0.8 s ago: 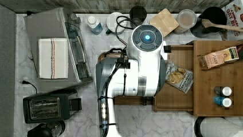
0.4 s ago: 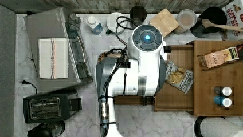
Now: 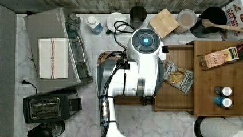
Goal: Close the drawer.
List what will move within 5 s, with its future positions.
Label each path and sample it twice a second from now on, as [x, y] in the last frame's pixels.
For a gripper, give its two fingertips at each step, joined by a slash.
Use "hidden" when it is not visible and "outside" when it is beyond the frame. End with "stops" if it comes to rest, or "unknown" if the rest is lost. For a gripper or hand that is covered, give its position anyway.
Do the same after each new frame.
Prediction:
wooden drawer with black handle: [173, 78] [173, 78] [173, 78] [173, 78] [173, 78] [173, 78] [173, 78] [178, 78] [185, 78] [194, 78] [203, 78]
small bag of potato chips: [177, 77] [177, 77] [177, 77] [177, 77] [177, 77] [177, 77] [177, 77] [182, 77] [185, 77] hidden hidden
gripper: [136, 65]/[133, 63] [135, 68]/[132, 67] [129, 70]/[125, 69] [129, 69]/[125, 69] [130, 71]/[127, 71] [134, 76]/[131, 76] [141, 81]/[138, 81] [147, 80]/[144, 80] [152, 79]/[149, 80] [165, 77]/[162, 77] [178, 76]/[176, 76]

